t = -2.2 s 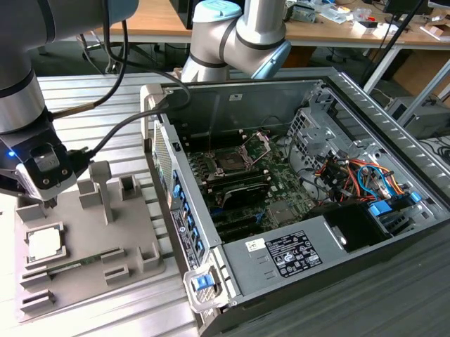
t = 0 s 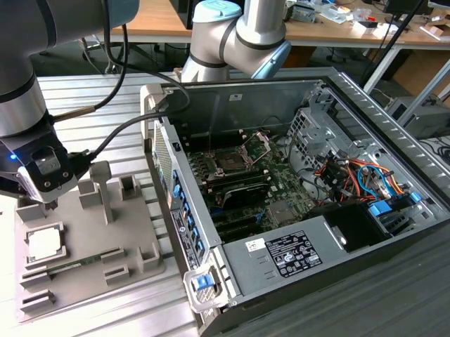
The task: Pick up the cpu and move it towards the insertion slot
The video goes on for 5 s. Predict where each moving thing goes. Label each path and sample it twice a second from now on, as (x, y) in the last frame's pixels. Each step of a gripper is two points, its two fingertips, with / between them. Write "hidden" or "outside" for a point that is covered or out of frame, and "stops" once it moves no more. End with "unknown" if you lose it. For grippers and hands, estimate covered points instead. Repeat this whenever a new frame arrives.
gripper: (51, 203)/(51, 203) (52, 204)/(52, 204) (52, 205)/(51, 205) (51, 205)/(50, 205) (51, 206)/(50, 206) (51, 207)/(50, 207) (51, 210)/(50, 210) (51, 211)/(50, 211) stops

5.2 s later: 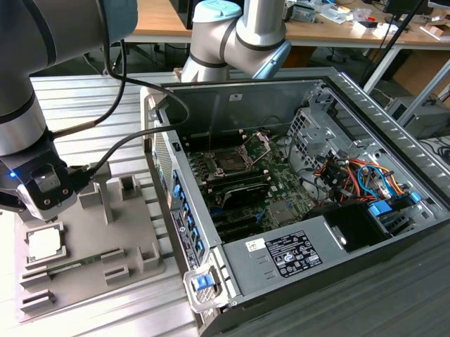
gripper: (51, 215)/(51, 215) (51, 216)/(51, 216) (52, 217)/(51, 217) (52, 218)/(51, 218) (52, 219)/(51, 219) (52, 220)/(51, 220) (52, 221)/(51, 221) stops

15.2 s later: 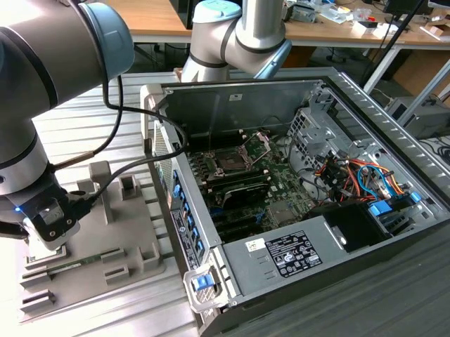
gripper: (52, 237)/(52, 237) (49, 239)/(49, 239) (48, 239)/(47, 239) (48, 240)/(47, 240) (48, 240)/(48, 241) (48, 241)/(48, 241) (48, 241)/(48, 241) (54, 239)/(42, 243) (61, 237)/(35, 244) (67, 234)/(26, 246) (67, 234)/(26, 246)

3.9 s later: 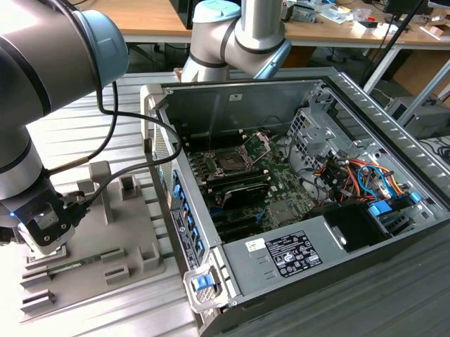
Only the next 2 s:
gripper: (59, 237)/(36, 244) (67, 234)/(26, 246) stops

